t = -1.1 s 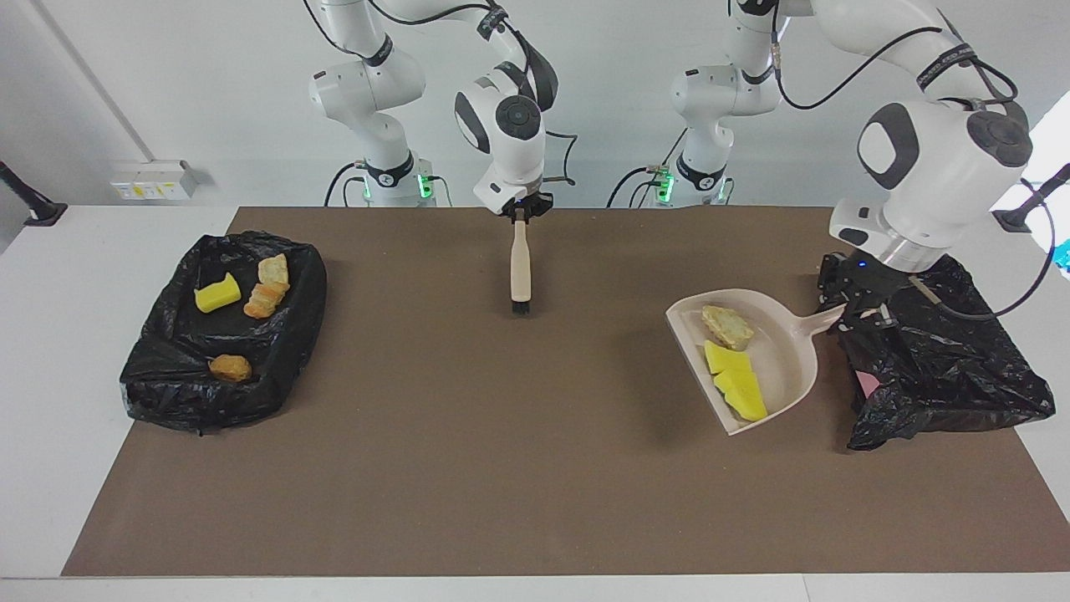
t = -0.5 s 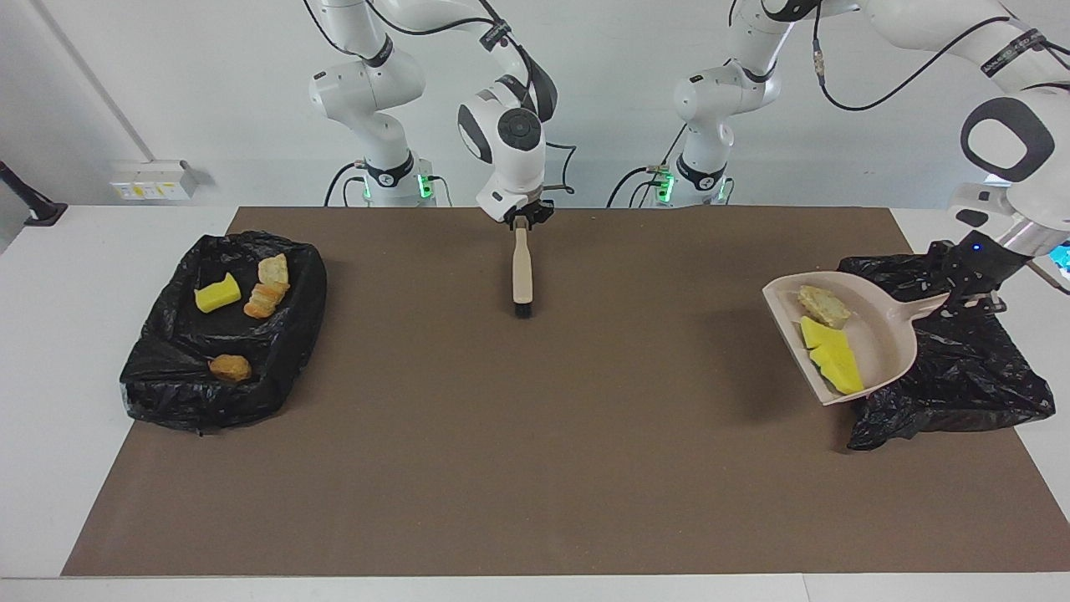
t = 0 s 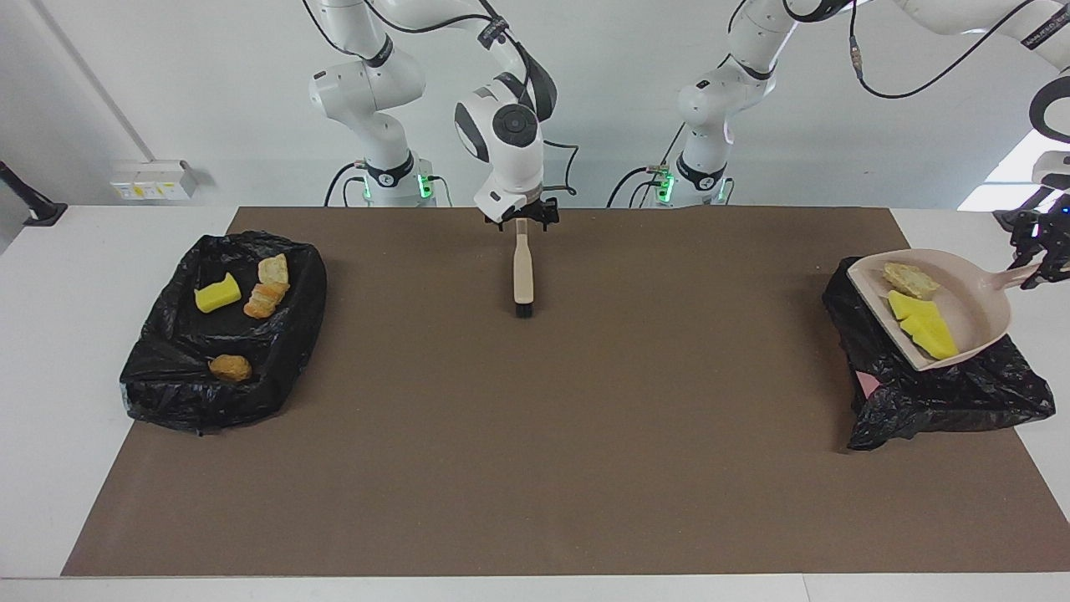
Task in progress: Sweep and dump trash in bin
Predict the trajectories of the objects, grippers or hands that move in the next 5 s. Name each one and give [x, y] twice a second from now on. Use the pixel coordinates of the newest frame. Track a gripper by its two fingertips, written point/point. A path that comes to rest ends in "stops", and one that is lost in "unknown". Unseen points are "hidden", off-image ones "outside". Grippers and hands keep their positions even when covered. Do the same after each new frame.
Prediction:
beige dustpan: [936, 306] [977, 295] [979, 306] [1002, 295] [1009, 291] [977, 303] [935, 311] [873, 315] [770, 314] [670, 310] [584, 361]
tan bread piece: [909, 279] [942, 273] [924, 294] [919, 302] [915, 305] hidden hidden hidden [915, 306] stops
yellow sponge piece: [909, 306] [944, 303] [930, 327] [927, 334] [926, 334] hidden hidden hidden [926, 334] stops
yellow sponge piece: [930, 333] [960, 328] [958, 347] [959, 351] [958, 353] hidden hidden hidden [958, 353] stops
robot's left gripper: [1015, 273]/[1028, 286] [1068, 252]/outside [1064, 253]/outside outside outside [1056, 232]/outside [983, 232]/[1005, 240] [881, 234]/[902, 237] [754, 238]/[773, 238] [641, 231]/[659, 231] [557, 286]/[574, 285]
robot's right gripper: [503, 228]/[543, 229] [469, 240]/[513, 244] [397, 231]/[447, 234] [257, 216]/[315, 218] [229, 187]/[292, 191] stops

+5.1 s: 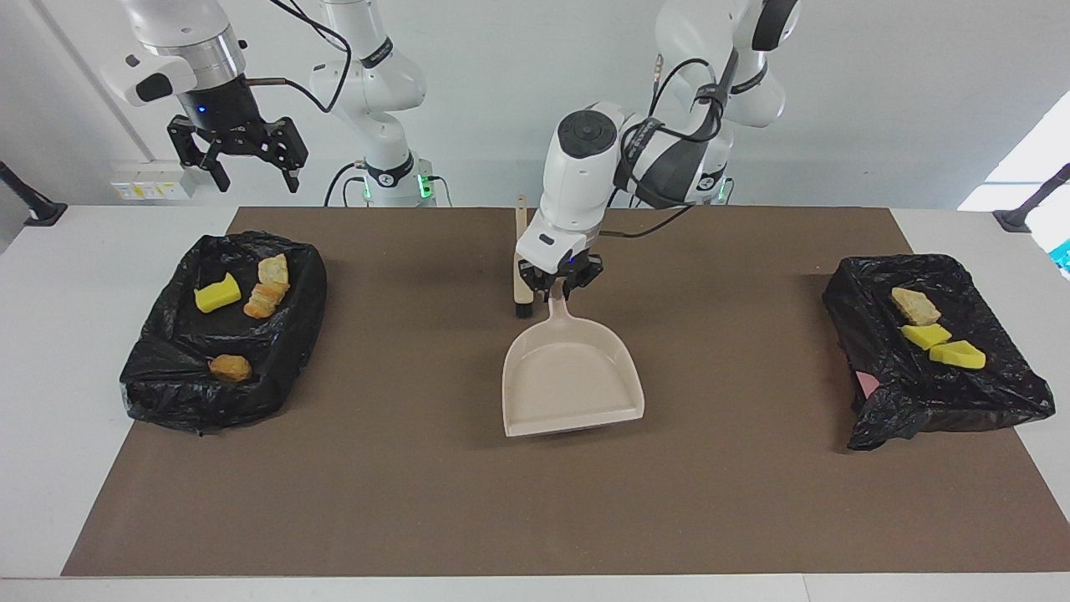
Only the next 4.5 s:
beige dustpan: [570, 373] [527, 386] [514, 391] stops
robot's left gripper: [546, 298]/[563, 297] [511, 323]/[527, 323] [500, 324]/[537, 324] [568, 336]/[619, 333] [685, 335]/[740, 335] [770, 301]/[827, 301] [785, 255]/[842, 258] [798, 230]/[855, 233] [804, 223]/[863, 226] [806, 221]/[864, 224]

